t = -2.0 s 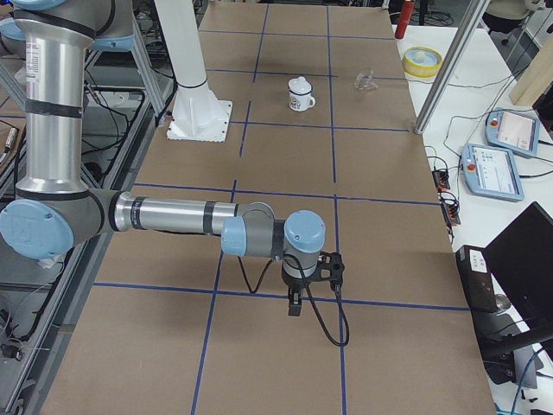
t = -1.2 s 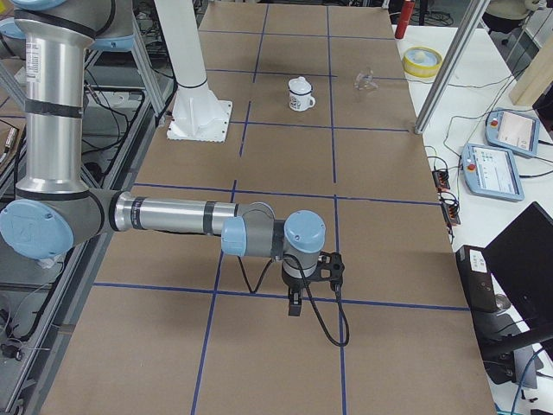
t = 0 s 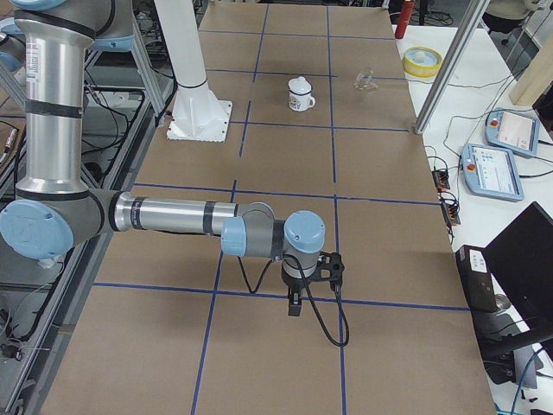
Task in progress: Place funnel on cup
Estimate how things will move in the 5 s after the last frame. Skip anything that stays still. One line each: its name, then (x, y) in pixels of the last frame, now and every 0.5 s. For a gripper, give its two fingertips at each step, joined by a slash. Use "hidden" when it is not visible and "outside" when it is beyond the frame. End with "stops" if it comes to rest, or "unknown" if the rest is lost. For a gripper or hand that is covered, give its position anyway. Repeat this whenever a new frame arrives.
white cup lid: (300, 84) (300, 84) (300, 84) (300, 84) (300, 84) (300, 84) (299, 83) (299, 83) (299, 76) (299, 66) (298, 59)
robot's left gripper: outside (333, 27)/(330, 34) (315, 60)/(316, 69) (303, 73)/(305, 83) (303, 75)/(305, 85) (302, 77)/(303, 87) (301, 78)/(302, 87) (300, 81)/(301, 85) (299, 74)/(300, 78) (303, 54)/(303, 57) (298, 56)/(299, 59)

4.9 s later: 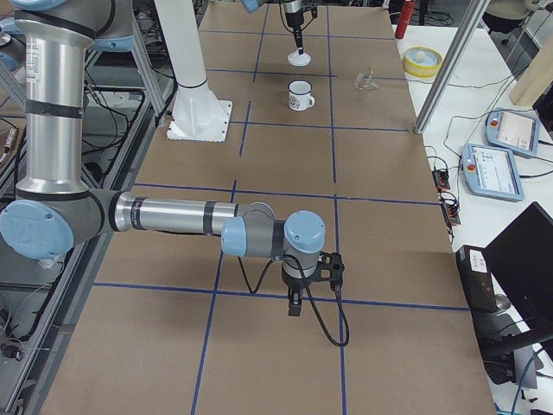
white cup lid: (299, 58) (295, 68) (290, 78) (287, 84) stops
robot's left gripper: (299, 54)/(299, 57) (293, 71)/(294, 75) (287, 79)/(288, 83) (287, 79)/(288, 84) (296, 67)/(297, 75) (319, 55)/(328, 56) (342, 68)/(354, 61) (350, 74)/(363, 68) (359, 77)/(372, 70) (365, 78)/(375, 72) (368, 78)/(374, 74)

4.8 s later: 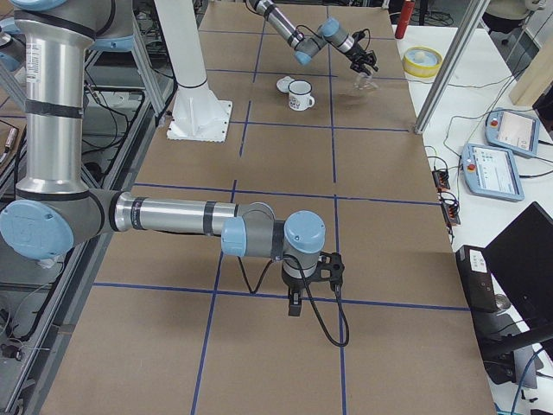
clear funnel: (365, 81) (365, 81) (366, 80) (369, 73) (357, 62) (330, 55) (308, 62) (303, 71) (300, 78) (300, 82) (300, 84)
robot's left gripper: (367, 78)/(374, 74) (368, 77)/(374, 74) (369, 77)/(373, 75) (374, 70)/(374, 70) (362, 61)/(362, 61) (330, 54)/(330, 54) (306, 66)/(306, 67) (302, 77)/(302, 78) (298, 83)/(299, 83) (299, 86)/(299, 88) (300, 84)/(302, 91)

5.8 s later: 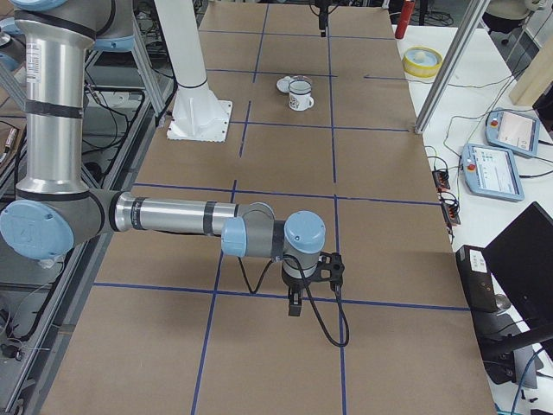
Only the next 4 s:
robot's left gripper: (324, 28)/(322, 38) outside/(332, 3) outside/(317, 1) outside/(311, 0) stops

